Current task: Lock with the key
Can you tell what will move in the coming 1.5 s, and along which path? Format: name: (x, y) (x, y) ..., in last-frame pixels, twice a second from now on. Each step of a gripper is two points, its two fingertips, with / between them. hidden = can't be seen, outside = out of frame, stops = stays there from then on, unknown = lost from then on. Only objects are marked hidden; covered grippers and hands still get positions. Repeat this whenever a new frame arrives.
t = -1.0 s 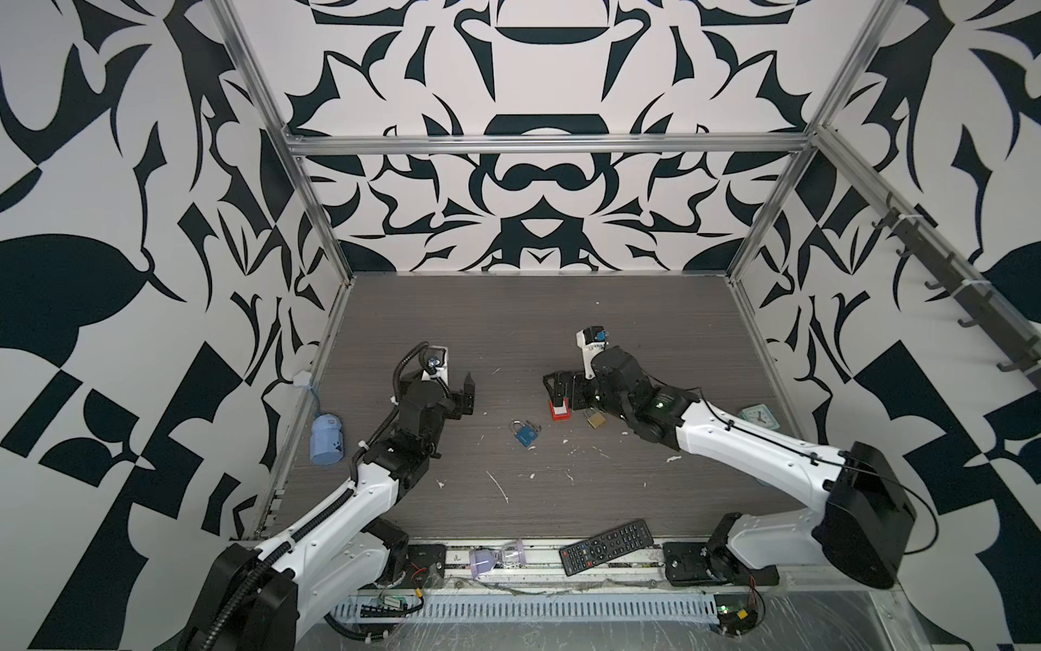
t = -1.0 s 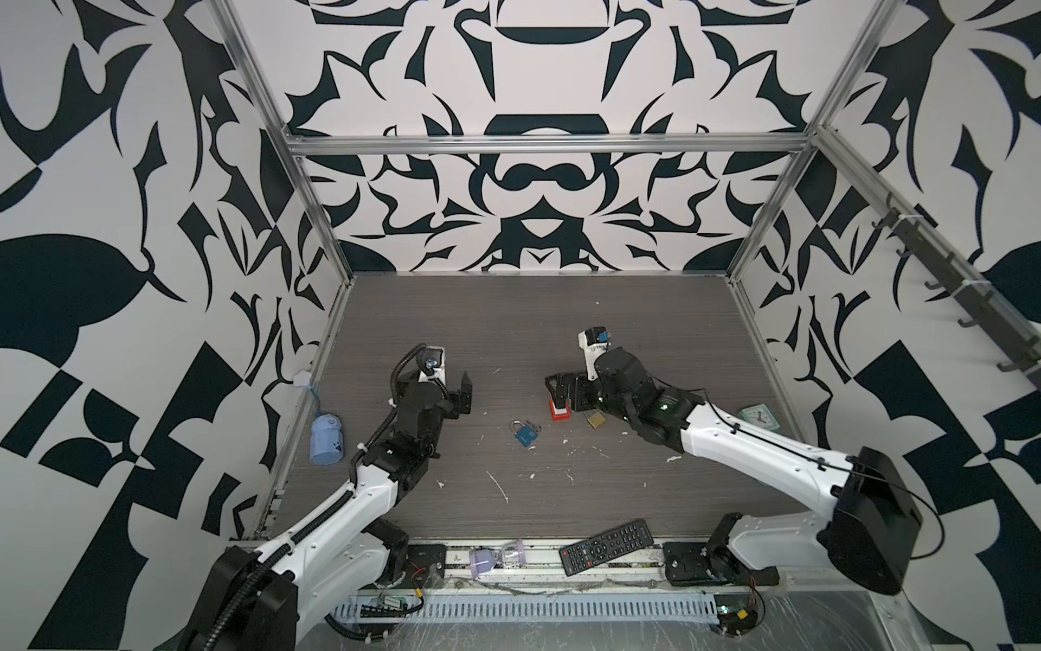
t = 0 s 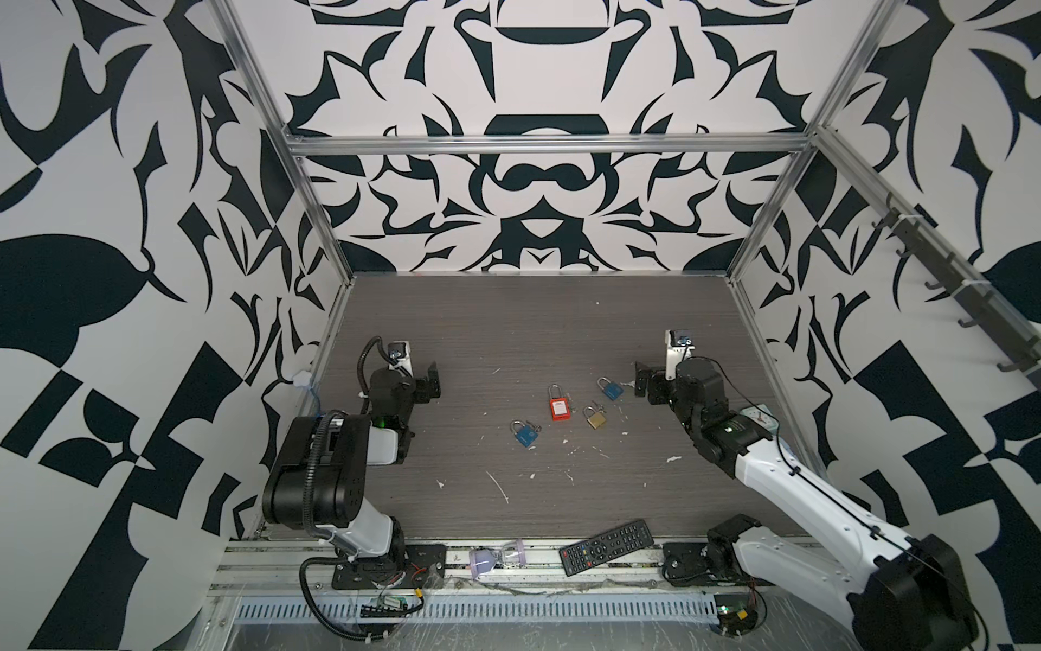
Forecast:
robot's right gripper: (640, 363)/(684, 361) (665, 386)/(706, 388) (655, 378)/(695, 377) (655, 378)/(694, 377)

